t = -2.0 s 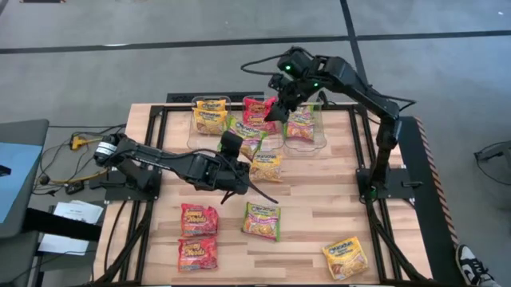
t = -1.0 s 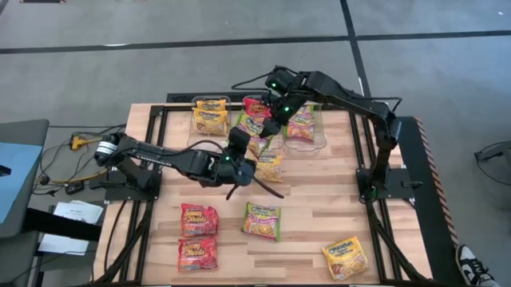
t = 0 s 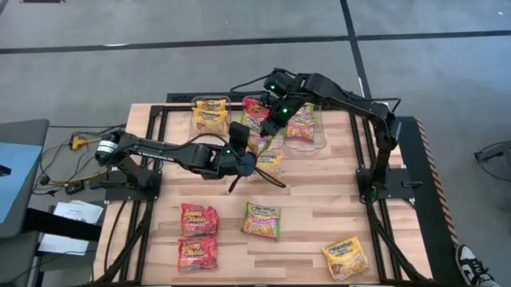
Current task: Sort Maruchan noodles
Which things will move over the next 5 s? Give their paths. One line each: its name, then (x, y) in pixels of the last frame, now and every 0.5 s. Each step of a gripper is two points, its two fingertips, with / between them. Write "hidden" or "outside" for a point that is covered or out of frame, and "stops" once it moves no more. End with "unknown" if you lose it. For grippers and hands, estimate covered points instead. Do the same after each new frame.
green noodle packet: (256, 134) (268, 123) (281, 113) (295, 110) (298, 119) (299, 127) (300, 131) (301, 133) stops
robot's left gripper: (248, 135)/(248, 138) (239, 131)/(240, 136) (216, 109)/(219, 114) (204, 102)/(208, 107) (197, 97)/(201, 102) (194, 93)/(198, 97) (193, 92)/(198, 97) (191, 89)/(195, 94) (189, 87)/(193, 92) (188, 87)/(192, 93) (170, 79)/(175, 85)
robot's right gripper: (260, 135)/(261, 135) (269, 124)/(270, 124) (289, 114)/(290, 113) (303, 108)/(304, 107) (309, 123)/(309, 122) (307, 130)/(307, 128) (305, 131)/(305, 129) (306, 135)/(306, 127) (307, 133)/(308, 124) (311, 133)/(314, 124) (305, 146)/(307, 136)

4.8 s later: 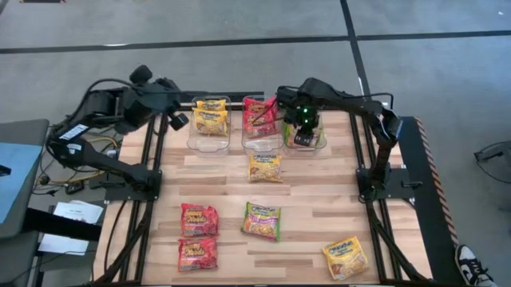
robot's left gripper: (177, 84)/(181, 90) (154, 64)/(162, 73) (155, 94)/(160, 105) (175, 140)/(175, 149) (173, 182)/(171, 189) (181, 189)/(180, 197) (195, 196)/(194, 203) (200, 198)/(199, 206) (201, 203)/(200, 210) (202, 211)/(201, 218) (203, 214)/(203, 218)
robot's right gripper: (308, 139)/(311, 130) (302, 155)/(305, 145) (300, 184)/(304, 174) (303, 207)/(306, 196) (300, 225)/(302, 213) (299, 227)/(301, 216) (297, 228)/(299, 216) (293, 228)/(295, 216) (291, 226)/(293, 215) stops

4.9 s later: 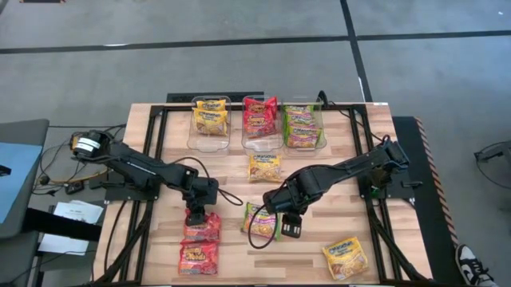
red noodle packet: (202, 226) (205, 223) (211, 214) (218, 201) (224, 193) (229, 188) (233, 183) (239, 179) (243, 176) stops
robot's left gripper: (202, 213)/(201, 219) (204, 216)/(204, 216) (214, 207)/(214, 207) (219, 195)/(219, 195) (221, 190)/(221, 190) (225, 183)/(225, 183) (231, 178)/(231, 178) (237, 174)/(237, 174) (241, 170)/(241, 170) (244, 167)/(244, 167) (244, 165)/(244, 165)
robot's right gripper: (289, 224)/(291, 213) (287, 221)/(290, 210) (285, 214)/(288, 203) (289, 201)/(290, 190) (295, 164)/(297, 154) (278, 155)/(280, 147) (264, 166)/(265, 160) (255, 169)/(257, 160) (250, 173)/(252, 164) (248, 173)/(249, 166) (248, 171)/(248, 170)

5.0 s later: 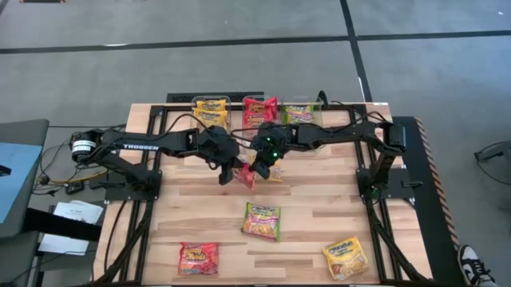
red noodle packet: (244, 175) (245, 177) (249, 175) (250, 156) (256, 132) (260, 124) (261, 128) (261, 130) stops
robot's left gripper: (244, 165)/(244, 165) (244, 165)/(245, 168) (246, 153)/(247, 158) (247, 136)/(248, 141) (245, 129)/(247, 134) (245, 127)/(246, 132) (244, 125)/(246, 130) (243, 123)/(245, 128) (242, 125)/(244, 130) (232, 124)/(233, 129) (214, 119)/(215, 124)
robot's right gripper: (248, 171)/(248, 170) (248, 171)/(248, 171) (252, 171)/(252, 171) (251, 158)/(251, 158) (264, 132)/(263, 132) (270, 119)/(270, 119) (269, 128)/(269, 127) (269, 128)/(269, 127) (269, 129)/(270, 124) (275, 127)/(275, 120) (288, 155)/(289, 149)

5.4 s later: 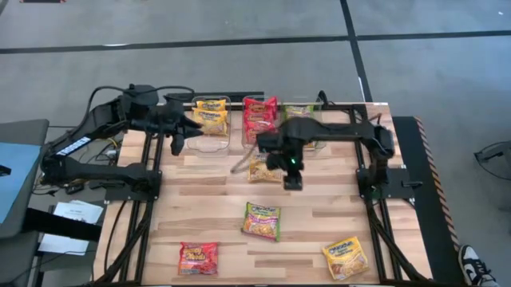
yellow noodle packet: (346, 258) (346, 258) (346, 258) (346, 258) (348, 261) (350, 264) (347, 262) hidden hidden hidden (263, 143)
robot's left gripper: (202, 126)/(203, 131) (199, 129)/(200, 135) (198, 132)/(198, 138) (197, 132)/(198, 138) (197, 132)/(198, 138) (197, 131)/(198, 137) (196, 129)/(198, 135) (198, 131)/(200, 137) (208, 133)/(210, 139) (213, 133)/(217, 137) (218, 128)/(223, 130)
robot's right gripper: (292, 186)/(292, 179) (330, 213)/(333, 204) (344, 239)/(351, 228) (339, 264)/(346, 253) (337, 267)/(344, 257) (339, 263)/(343, 259) (336, 262)/(336, 262) (316, 251)/(316, 251) (293, 223)/(293, 223) (270, 182)/(270, 182) (264, 154)/(264, 154)

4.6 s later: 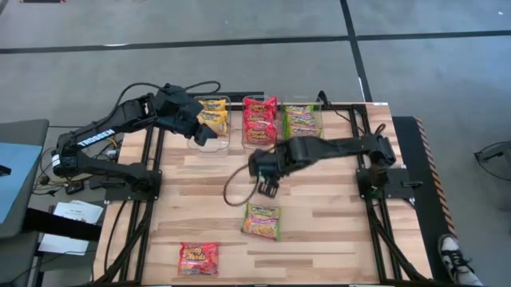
yellow noodle packet: hidden (263, 143) (260, 141) (258, 140) (257, 140) (257, 140) (257, 139) (256, 139) (254, 137) (249, 135) (242, 132)
robot's left gripper: (213, 132)/(217, 135) (222, 126)/(226, 128) (236, 126)/(242, 127) (242, 129)/(247, 129) (242, 129)/(247, 130) (244, 130)/(248, 131) (247, 130)/(247, 130) (247, 130)/(247, 130) (247, 129)/(247, 129) (245, 124)/(245, 124) (235, 118)/(235, 118)
robot's right gripper: (268, 174)/(268, 174) (263, 151)/(263, 151) (260, 149)/(260, 149) (259, 146)/(259, 145) (254, 145)/(254, 145) (253, 144)/(253, 144) (254, 144)/(253, 143) (255, 146)/(253, 139) (261, 140)/(260, 130) (267, 141)/(266, 131) (271, 134)/(270, 125)

